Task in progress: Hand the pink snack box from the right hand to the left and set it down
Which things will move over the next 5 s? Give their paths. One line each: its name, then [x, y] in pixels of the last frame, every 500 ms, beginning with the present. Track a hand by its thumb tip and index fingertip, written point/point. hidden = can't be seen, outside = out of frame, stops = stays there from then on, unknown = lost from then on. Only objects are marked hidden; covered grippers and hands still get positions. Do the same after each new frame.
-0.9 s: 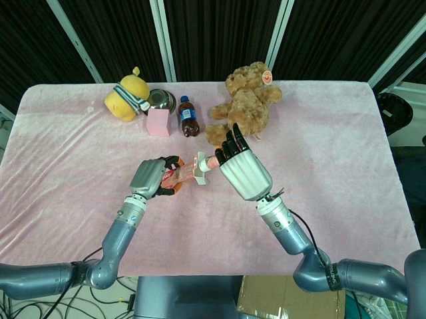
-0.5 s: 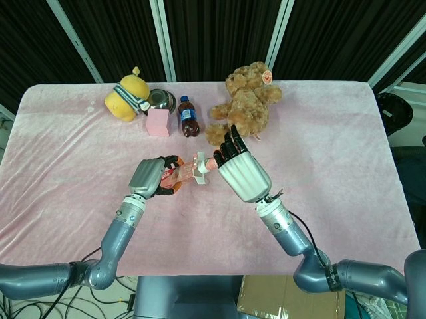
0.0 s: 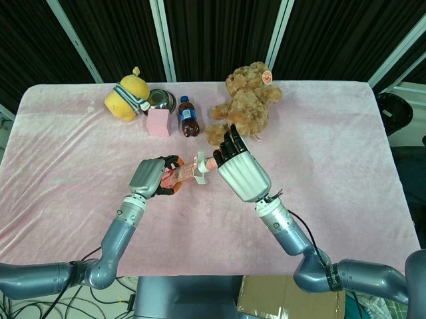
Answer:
pink toothpaste box: [176, 175] [181, 177] [184, 177] [185, 178] [186, 178] [187, 178] [181, 176] [167, 175] [156, 175] [162, 184] [162, 184]
pink toothpaste tube: [223, 159] [220, 160] [224, 159] [226, 159] [220, 162] [207, 164] hidden hidden hidden hidden hidden
left robot hand: [180, 183]/[182, 163] [184, 185]/[186, 165] [188, 185]/[190, 165] [191, 185]/[191, 164] [194, 186]/[191, 163] [194, 185]/[192, 163] [187, 183]/[186, 161] [166, 183]/[170, 163] [152, 185]/[157, 165] [151, 195]/[162, 158] [142, 201]/[150, 158]
right robot hand: [223, 164]/[216, 152] [220, 165]/[214, 154] [223, 165]/[216, 154] [223, 165]/[217, 156] [220, 168]/[213, 157] [218, 168]/[205, 151] [220, 169]/[203, 144] [225, 164]/[210, 139] [229, 163]/[215, 136] [236, 165]/[221, 138] [288, 189]/[274, 150]

